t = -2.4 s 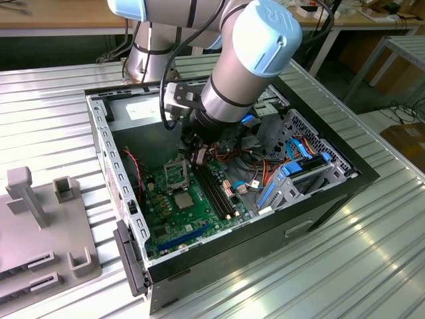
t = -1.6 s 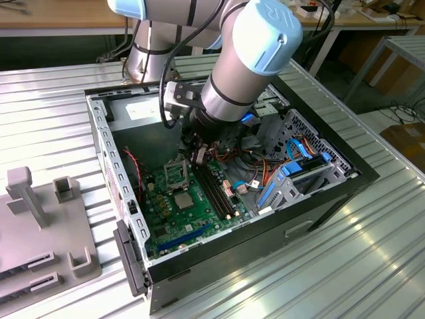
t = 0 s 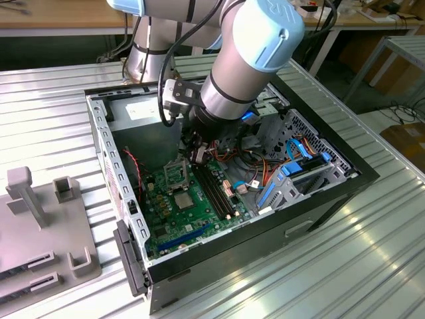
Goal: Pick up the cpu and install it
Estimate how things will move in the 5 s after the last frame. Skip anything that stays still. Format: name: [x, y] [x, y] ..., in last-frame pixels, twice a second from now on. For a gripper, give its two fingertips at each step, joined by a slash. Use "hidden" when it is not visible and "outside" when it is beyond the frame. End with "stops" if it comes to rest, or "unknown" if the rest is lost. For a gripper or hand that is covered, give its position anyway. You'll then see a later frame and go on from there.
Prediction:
gripper: [188, 156]/[188, 156] [188, 155]/[188, 155] [188, 155]/[188, 155] [189, 156]/[189, 156] [190, 158]/[190, 158] [190, 160]/[190, 160] [191, 160]/[191, 160] [191, 161]/[191, 161] [192, 162]/[192, 162] [192, 163]/[192, 163] [193, 165]/[193, 165]

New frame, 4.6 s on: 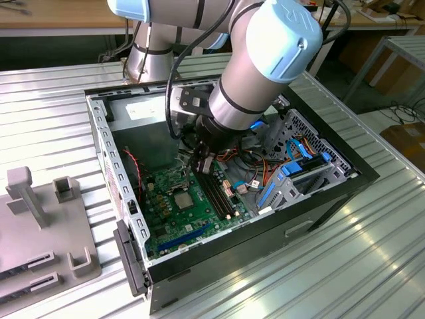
metal CPU socket load plate: [177, 181] [178, 182] [178, 183] [179, 185] [181, 192] [183, 198] stops
gripper: [193, 164]/[193, 164] [194, 165]/[194, 165] [194, 167]/[194, 167] [195, 168]/[195, 168] [196, 169]/[196, 170] [197, 171]/[197, 171] [197, 172]/[197, 172] [200, 177]/[200, 177] [200, 177]/[200, 177] [202, 176]/[202, 177] [205, 175]/[205, 176]

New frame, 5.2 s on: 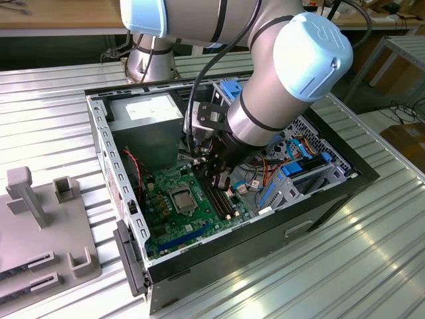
gripper: [205, 175]/[205, 176] [207, 175]/[206, 175] [208, 175]/[207, 175] [208, 174]/[208, 175] [208, 174]/[208, 175] [209, 174]/[209, 174] [209, 172]/[209, 172] [206, 168]/[206, 169] [202, 161]/[202, 161] [200, 159]/[200, 159] [196, 159]/[196, 159]

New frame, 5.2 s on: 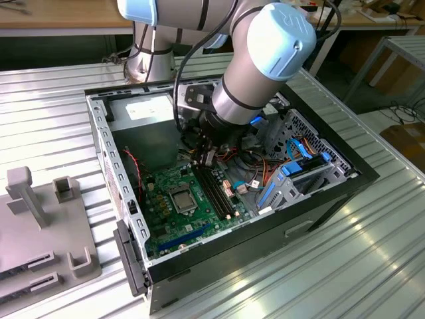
gripper: [196, 158]/[196, 158] [192, 158]/[192, 158] [190, 159]/[190, 159] [192, 163]/[192, 163] [194, 166]/[194, 167] [196, 170]/[196, 171] [197, 174]/[197, 174] [198, 173]/[198, 173] [198, 172]/[198, 172] [197, 173]/[197, 174] [197, 176]/[197, 177]

